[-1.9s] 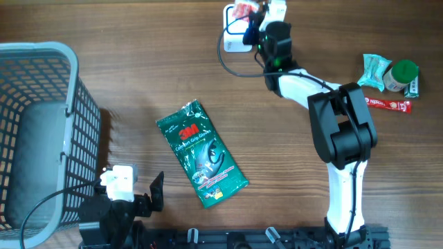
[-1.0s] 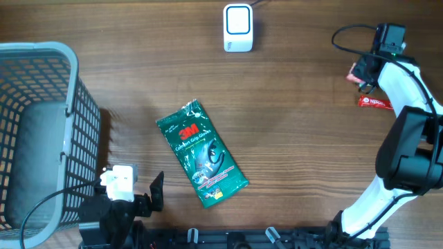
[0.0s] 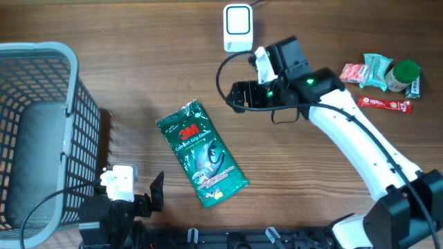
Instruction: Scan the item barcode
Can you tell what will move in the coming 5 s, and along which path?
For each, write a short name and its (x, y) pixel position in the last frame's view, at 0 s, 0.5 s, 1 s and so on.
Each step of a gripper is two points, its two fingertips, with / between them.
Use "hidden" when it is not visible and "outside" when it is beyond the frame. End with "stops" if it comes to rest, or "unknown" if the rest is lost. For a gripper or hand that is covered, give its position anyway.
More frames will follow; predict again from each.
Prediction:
green 3M gloves package: (202, 154) (202, 154) (202, 154) (234, 136) (235, 123) (222, 120) (205, 121) (219, 112) (259, 102) (277, 99) (266, 58)
robot's right gripper: (228, 98)/(258, 95) (232, 123)/(260, 123) (210, 163)/(233, 143) (247, 147)/(248, 147) (242, 118)/(272, 113) (209, 121)/(240, 122) (195, 126)/(195, 126) (209, 110)/(209, 111) (248, 94)/(248, 95) (268, 91)/(268, 92) (294, 69)/(294, 70)

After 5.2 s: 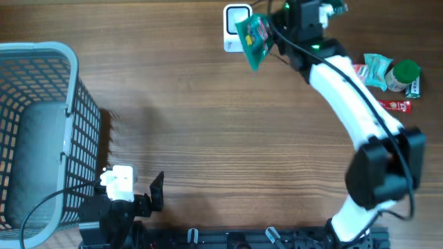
green 3M gloves package: (260, 37) (232, 19) (294, 61) (391, 116) (412, 129) stops
robot's left gripper: (123, 170)/(160, 174) (123, 170)/(160, 174) (124, 170)/(160, 174) (123, 170)/(160, 174) (123, 170)/(160, 174) (123, 170)/(160, 174) (123, 170)/(160, 174) (123, 170)/(160, 174) (123, 170)/(160, 174) (123, 170)/(160, 174) (129, 128)/(167, 139)
robot's right gripper: (277, 20)/(278, 21) outside (375, 55)/(375, 56) (424, 118)/(425, 123) (379, 26)/(401, 60) (314, 37)/(354, 45) (321, 95)/(364, 85) (312, 127)/(348, 120) (320, 127)/(356, 126) stops

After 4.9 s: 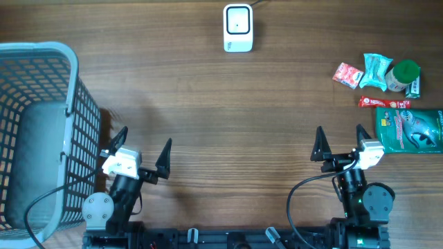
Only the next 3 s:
robot's left gripper: (129, 128)/(167, 139) (129, 129)/(166, 137) (124, 131)/(161, 134) (121, 131)/(158, 133) stops

